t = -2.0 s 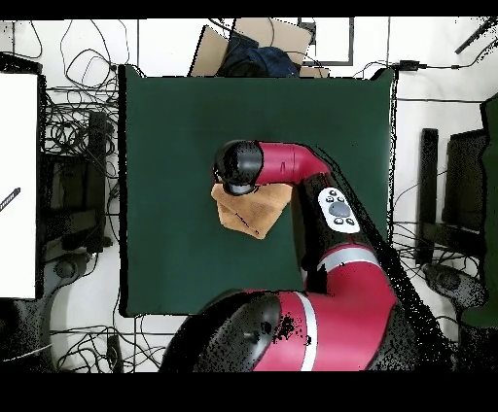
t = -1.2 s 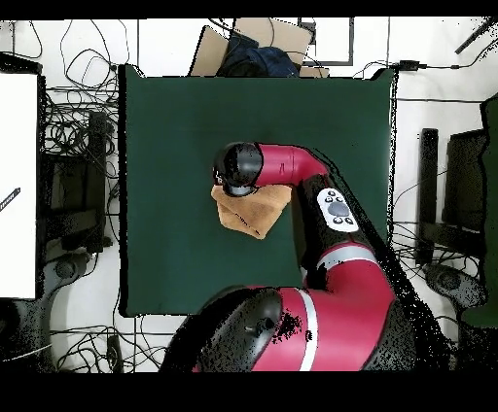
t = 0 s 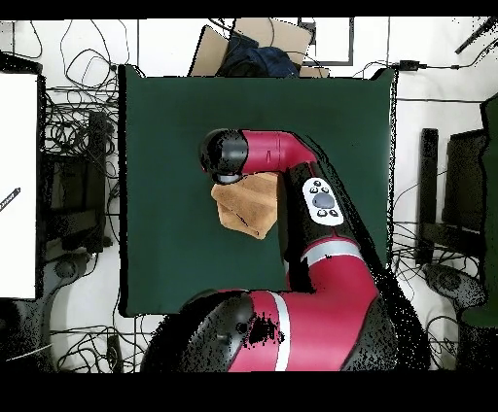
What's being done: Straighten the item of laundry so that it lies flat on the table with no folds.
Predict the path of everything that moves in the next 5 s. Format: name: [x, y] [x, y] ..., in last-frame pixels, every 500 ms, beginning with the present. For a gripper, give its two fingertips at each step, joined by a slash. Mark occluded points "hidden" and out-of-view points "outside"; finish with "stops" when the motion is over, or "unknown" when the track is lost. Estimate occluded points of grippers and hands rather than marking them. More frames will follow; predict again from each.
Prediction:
gripper: [217, 163]/[231, 160] [216, 163]/[231, 161] [216, 163]/[231, 161] [215, 168]/[229, 166] [214, 174]/[227, 172] [214, 174]/[227, 172] [206, 174]/[219, 171] [202, 175]/[216, 172] [203, 172]/[216, 169] [209, 167]/[223, 165] [215, 165]/[229, 162]

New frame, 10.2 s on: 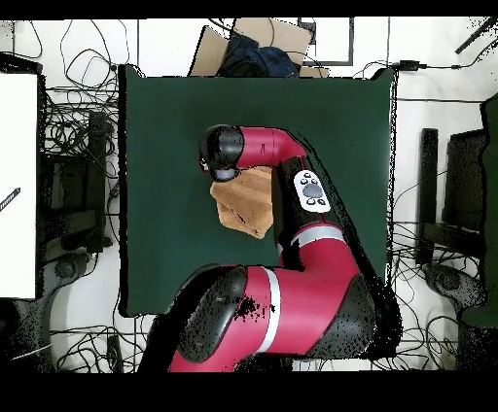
gripper: [213, 167]/[227, 165] [213, 167]/[227, 165] [218, 166]/[231, 164] [227, 160]/[238, 159] [234, 157]/[234, 157] [231, 156]/[237, 155] [227, 156]/[241, 155] [231, 161]/[245, 160] [236, 165]/[250, 164] stops

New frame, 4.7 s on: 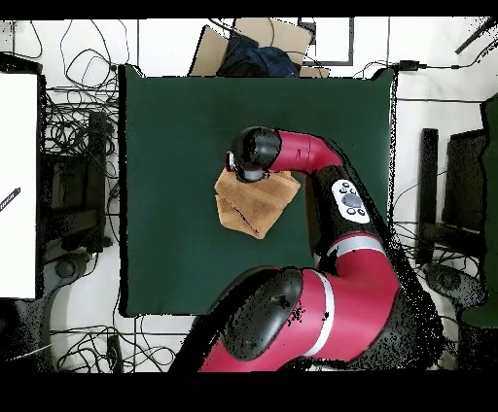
gripper: [235, 166]/[249, 165] [235, 165]/[249, 165] [235, 166]/[248, 165] [243, 165]/[243, 165] [243, 165]/[243, 165] [231, 165]/[244, 164] [230, 167]/[243, 165] [225, 174]/[239, 172] [223, 177]/[238, 176] [223, 186]/[237, 185] [223, 191]/[237, 190]

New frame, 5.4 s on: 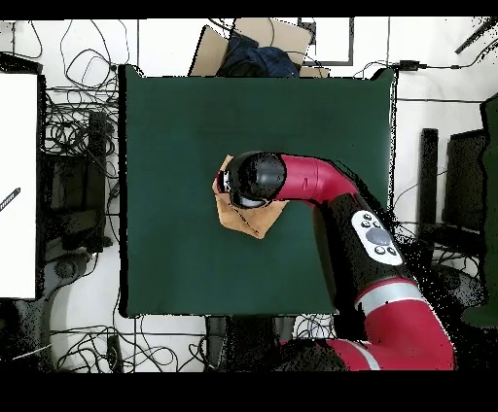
gripper: [228, 183]/[243, 182] [236, 175]/[252, 174] [248, 175]/[263, 175] [259, 184]/[275, 183] [258, 200]/[272, 199] [253, 207]/[267, 206] [246, 208]/[260, 206] [240, 213]/[254, 211] [240, 212]/[253, 211] [238, 210]/[251, 207] [235, 207]/[248, 203]

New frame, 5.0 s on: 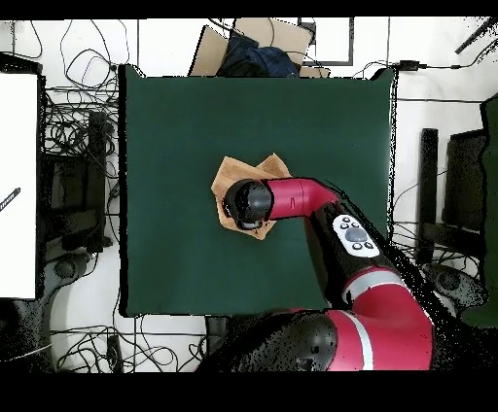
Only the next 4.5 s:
orange towel: [253, 194] [253, 194] [253, 194] [254, 194] [254, 193] [255, 190] [255, 190] [252, 190] [247, 185] [244, 182]
gripper: [235, 206]/[249, 203] [235, 207]/[248, 204] [238, 206]/[246, 204] [242, 204]/[242, 204] [242, 203]/[242, 203] [247, 195]/[247, 195] [250, 197]/[250, 197] [248, 196]/[248, 196] [244, 188]/[244, 188] [243, 181]/[243, 181]

